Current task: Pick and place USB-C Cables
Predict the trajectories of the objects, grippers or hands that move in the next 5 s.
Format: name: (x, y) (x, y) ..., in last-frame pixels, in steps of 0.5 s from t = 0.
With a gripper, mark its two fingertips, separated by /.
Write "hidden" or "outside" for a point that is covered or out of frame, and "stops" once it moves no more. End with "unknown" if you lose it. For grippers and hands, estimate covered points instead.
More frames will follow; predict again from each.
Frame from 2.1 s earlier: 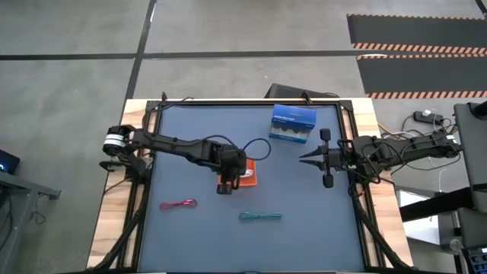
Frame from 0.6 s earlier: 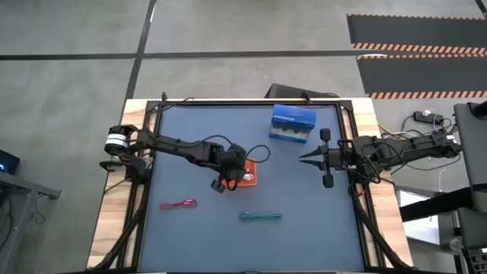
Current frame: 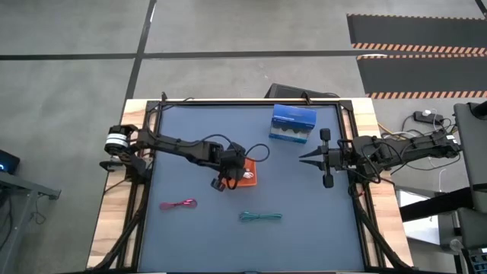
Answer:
robot's left gripper: (240, 171)/(239, 173) (239, 171)/(239, 172) (240, 169)/(239, 172) (240, 169)/(238, 172) (239, 169)/(238, 172) (239, 169)/(237, 172) (238, 169)/(237, 171) (238, 168)/(237, 171) (239, 165)/(236, 171) (237, 163)/(234, 172) (217, 181)/(219, 191)

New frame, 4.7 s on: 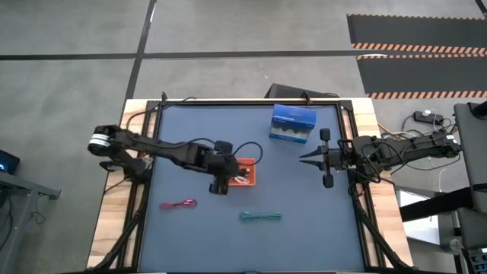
pink coiled cable: (178, 204) (178, 204) (177, 203) (175, 202) (175, 202) (196, 190) (221, 181) (229, 175) (236, 168) stops
robot's left gripper: (235, 167)/(234, 177) (204, 193)/(206, 202) (176, 199)/(180, 207) (175, 200)/(178, 209) (175, 203)/(175, 204) (197, 192)/(197, 192) (226, 180)/(226, 180) (238, 165)/(238, 165) (242, 162)/(242, 162) stops
robot's right gripper: (300, 160)/(299, 158) (299, 160)/(299, 158) (299, 160)/(299, 158) (299, 160)/(299, 158) (299, 161)/(299, 159) (295, 163)/(295, 161) (282, 165)/(282, 163) (266, 170)/(265, 160) (250, 168)/(250, 156) (242, 165)/(241, 156) (242, 161)/(242, 160)

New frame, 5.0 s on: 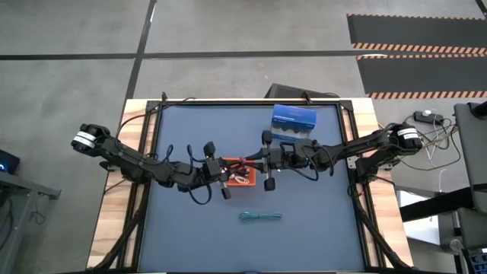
pink coiled cable: (238, 165) (238, 165) (238, 164) (244, 163) (259, 163) (267, 164) (258, 164) (249, 164) (243, 165) (236, 166) (236, 168)
robot's left gripper: (241, 160)/(242, 161) (241, 159)/(242, 160) (241, 158)/(243, 163) (230, 155)/(233, 165) (213, 143)/(217, 153) (211, 141)/(215, 150) (207, 139)/(211, 148) stops
robot's right gripper: (242, 161)/(242, 160) (240, 160)/(240, 156) (240, 160)/(240, 160) (242, 162)/(242, 162) (264, 167)/(264, 167) (267, 165)/(267, 165) (260, 167)/(260, 167) (244, 162)/(244, 162) (234, 169)/(234, 169) stops

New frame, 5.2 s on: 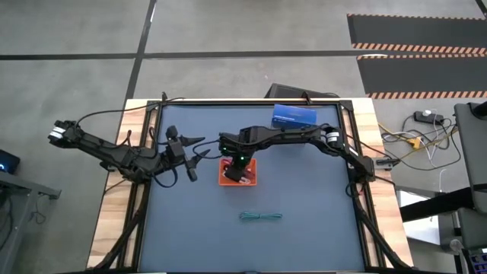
robot's left gripper: (204, 138)/(209, 147) (204, 138)/(209, 148) (204, 138)/(209, 148) (204, 138)/(209, 148) (207, 141)/(212, 150) (226, 159)/(229, 168) (242, 173)/(245, 183) (256, 192)/(258, 202) (259, 209)/(261, 219) (265, 210)/(267, 220) (265, 212)/(266, 222)
robot's right gripper: (235, 168)/(236, 167) (234, 168)/(235, 167) (233, 170)/(236, 164) (234, 175)/(235, 167) (252, 195)/(251, 185) (271, 196)/(268, 188) (276, 183)/(274, 174) (285, 182)/(283, 174) (291, 181)/(290, 174) stops

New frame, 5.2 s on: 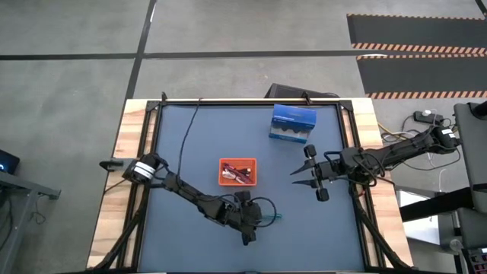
teal coiled cable: (260, 216) (260, 215) (258, 215) (254, 202) (249, 187) (245, 178) (242, 176) (241, 175) (240, 174) (238, 171) (237, 169)
robot's left gripper: (261, 213)/(262, 222) (260, 217)/(260, 218) (258, 216)/(258, 217) (248, 204)/(248, 205) (243, 185)/(243, 186) (242, 174)/(242, 175) (239, 175)/(239, 176) (242, 174)/(241, 175) (239, 172)/(239, 174) (238, 167)/(237, 168) (238, 166)/(237, 170)

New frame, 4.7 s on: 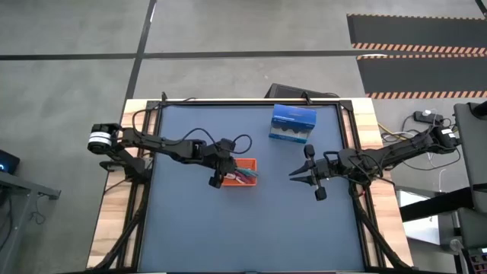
robot's left gripper: (238, 167)/(237, 168) (240, 164)/(238, 170) (238, 161)/(238, 165) (239, 168)/(239, 168) (237, 168)/(237, 168) (236, 168)/(236, 168) (232, 164)/(232, 165) (230, 165)/(230, 166) (231, 164)/(231, 165) (231, 168)/(231, 168) (224, 165)/(224, 165)
robot's right gripper: (290, 178)/(290, 176) (290, 178)/(290, 176) (288, 177)/(287, 175) (286, 176)/(285, 174) (283, 163)/(283, 161) (273, 169)/(274, 167) (270, 171)/(270, 169) stops

